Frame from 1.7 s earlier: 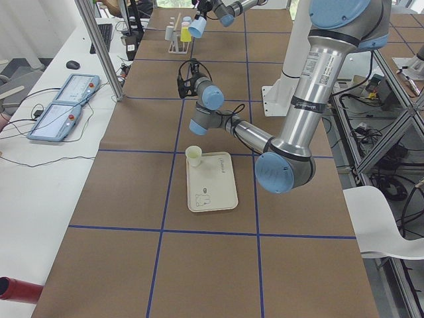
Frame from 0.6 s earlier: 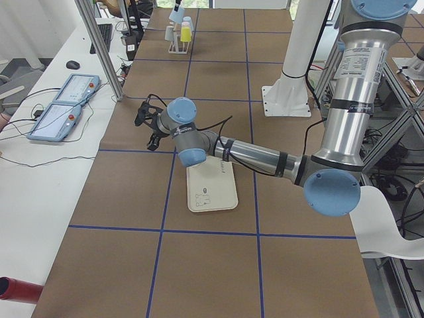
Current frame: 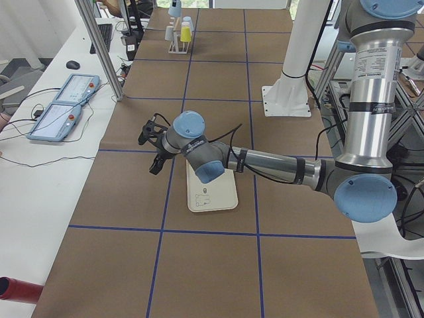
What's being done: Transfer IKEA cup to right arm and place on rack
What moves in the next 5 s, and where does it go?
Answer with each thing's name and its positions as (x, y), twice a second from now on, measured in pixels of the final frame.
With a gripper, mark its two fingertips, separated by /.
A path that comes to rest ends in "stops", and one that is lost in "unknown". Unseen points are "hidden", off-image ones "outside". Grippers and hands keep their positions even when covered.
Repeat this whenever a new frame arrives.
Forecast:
light blue cup: (175, 9) (173, 11) (171, 12) (170, 14) (170, 16) (171, 17) (172, 19) (172, 21) (171, 27) stops
robot's left gripper: (152, 169)/(161, 150) (162, 175)/(171, 156) (164, 176)/(173, 156) (165, 176)/(173, 156) (164, 175)/(173, 156) (164, 174)/(173, 155) (164, 174)/(173, 155) (164, 174)/(172, 154) (164, 172)/(172, 153) (166, 173)/(173, 153) (165, 178)/(171, 158)
robot's right gripper: (175, 8)/(174, 5) (167, 8)/(167, 5) (167, 12)/(167, 9) (168, 15)/(168, 11) (169, 17)/(169, 13) (170, 18)/(170, 15) (171, 20)/(171, 16) (171, 21)/(172, 17) (171, 21)/(171, 16) (167, 15)/(168, 10) (179, 13)/(181, 9)

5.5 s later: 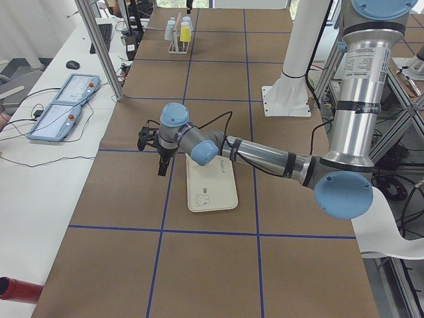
cream cup: (193, 156) (193, 156) (193, 156) (195, 156) (196, 156) (197, 156) (197, 145) (198, 135) hidden hidden hidden
robot's left gripper: (162, 174)/(167, 155) (178, 167)/(181, 150) (191, 163)/(193, 147) (194, 167)/(196, 152) (196, 170)/(198, 155) (198, 163)/(198, 162) (198, 161)/(198, 161) (196, 135)/(196, 135) (198, 99)/(198, 99) (207, 74)/(207, 73) (213, 57)/(213, 56)
robot's right gripper: (190, 15)/(191, 11) (193, 16)/(194, 12) (194, 17)/(195, 13) (194, 18)/(195, 13) (194, 18)/(196, 13) (194, 18)/(196, 14) (195, 19)/(196, 14) (195, 20)/(197, 15) (197, 29)/(199, 27) (200, 31)/(203, 33) (210, 26)/(212, 34)

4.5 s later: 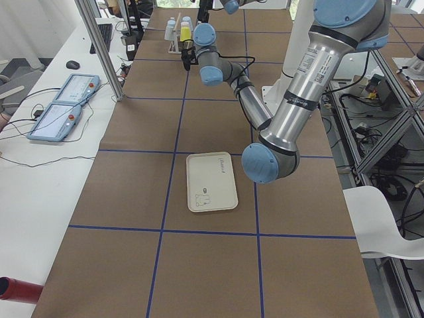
cream cup: hidden hidden (212, 33) (218, 30) (224, 26) (226, 26) (227, 25) stops
robot's left gripper: (208, 73)/(207, 73) (213, 56)/(213, 56) (215, 41)/(214, 40) (221, 37)/(221, 37) (228, 33)/(227, 32) (229, 31)/(229, 31) (231, 30)/(231, 30) (232, 31)/(232, 31) (232, 32)/(232, 31) (233, 32)/(232, 32) (235, 34)/(231, 28)
robot's right gripper: (200, 31)/(203, 33) (210, 26)/(212, 34) (219, 20)/(219, 33) (224, 13)/(224, 30) (224, 10)/(224, 29) (225, 12)/(226, 30) (227, 13)/(228, 31) (228, 14)/(229, 33) (229, 16)/(230, 32) stops

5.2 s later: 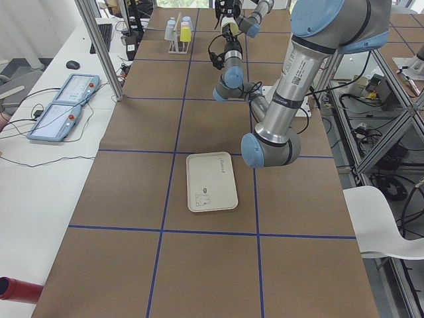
cream cup: (229, 26) (212, 27) (195, 28) (180, 26) (174, 12) (174, 7) (173, 4) (170, 5) (171, 7) (171, 10) (172, 12)
robot's left gripper: (234, 37)/(228, 26) (220, 58)/(214, 42) (201, 73)/(196, 55) (183, 101)/(183, 82) (168, 121)/(171, 101) (160, 139)/(165, 120) (158, 153)/(164, 133) (161, 155)/(167, 135) stops
robot's right gripper: (228, 18)/(229, 31) (214, 20)/(215, 31) (193, 23)/(195, 33) (180, 22)/(182, 27) (175, 10)/(176, 12) (176, 1)/outside (175, 3)/outside (171, 5)/(171, 1) (172, 8)/(172, 4) (173, 11)/(173, 8) (174, 12)/(174, 8)

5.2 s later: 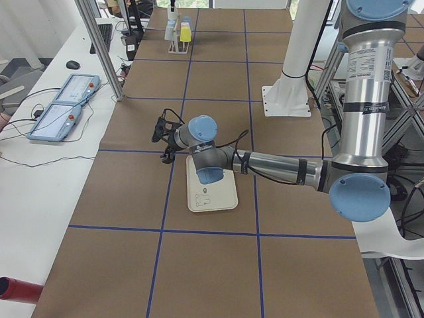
cream cup: (172, 13) (172, 17) (172, 22) stops
robot's left gripper: (162, 156)/(168, 137) (162, 156)/(168, 137) (162, 156)/(168, 136) (162, 160)/(168, 141) (156, 177)/(164, 158) (159, 197)/(168, 177) (176, 205)/(181, 182) (186, 211)/(191, 188) (189, 209)/(193, 186) (192, 208)/(196, 185) (193, 208)/(196, 185)
robot's right gripper: (174, 12)/(174, 9) (174, 14)/(174, 10) (174, 15)/(174, 10) (173, 12)/(173, 7) (185, 7)/(185, 2) (194, 3)/outside (204, 1)/outside (208, 1)/outside stops

